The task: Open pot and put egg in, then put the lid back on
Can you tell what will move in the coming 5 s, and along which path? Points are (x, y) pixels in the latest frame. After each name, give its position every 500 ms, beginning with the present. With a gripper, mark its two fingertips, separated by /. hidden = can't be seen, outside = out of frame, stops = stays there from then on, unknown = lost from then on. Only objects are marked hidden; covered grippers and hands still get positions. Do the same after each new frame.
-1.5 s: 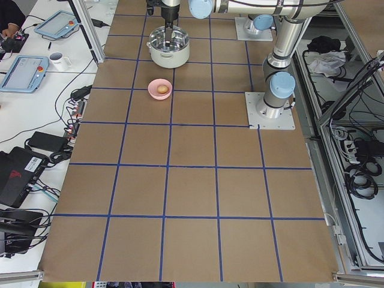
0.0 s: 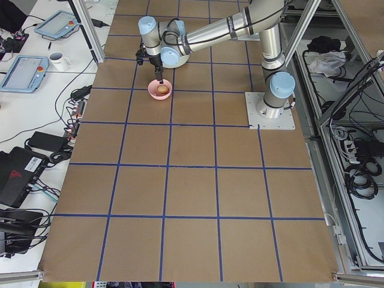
brown egg: (163, 89) (163, 89) (163, 89) (163, 89) (163, 89) (163, 90) (162, 90) (162, 91) (162, 82) (163, 67) (164, 52)
glass pot lid: (169, 38) (169, 38) (169, 38) (169, 38) (169, 38) (169, 33) (169, 16) (169, 0) hidden hidden hidden
robot's left gripper: (162, 85)/(162, 74) (162, 89)/(163, 78) (162, 92)/(163, 80) (162, 93)/(163, 82) (162, 94)/(164, 83) (161, 95)/(162, 84) (161, 96)/(162, 86) (162, 95)/(162, 88) (160, 94)/(161, 89) (157, 85)/(158, 79) (160, 58)/(161, 52)
robot's right gripper: outside (165, 16)/(168, 8) (165, 31)/(168, 23) (165, 34)/(168, 26) (165, 34)/(167, 29) (164, 32)/(166, 27) (164, 14)/(165, 10) outside outside stops

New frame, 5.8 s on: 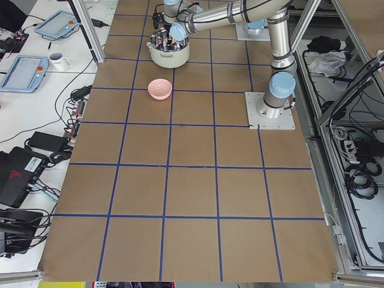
robot's left gripper: (169, 45)/(169, 38) (171, 48)/(171, 42) (171, 49)/(171, 41) (172, 44)/(171, 32) (178, 33)/(177, 21) (180, 34)/(179, 22) (175, 44)/(175, 32) (179, 43)/(180, 32) stops
robot's right gripper: outside outside outside outside outside outside (161, 11)/(163, 7) (160, 28)/(162, 24) (164, 31)/(166, 27) stops

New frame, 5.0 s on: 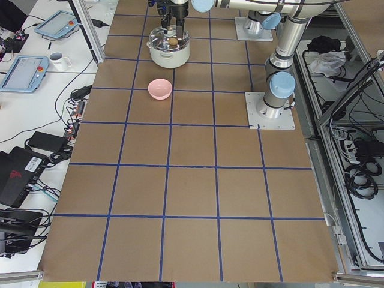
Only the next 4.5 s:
robot's right gripper: (165, 33)/(167, 29) (165, 33)/(167, 29) (166, 34)/(168, 30) (165, 34)/(167, 29) (165, 35)/(168, 30) (161, 31)/(165, 23) (162, 11)/(164, 3) outside outside outside

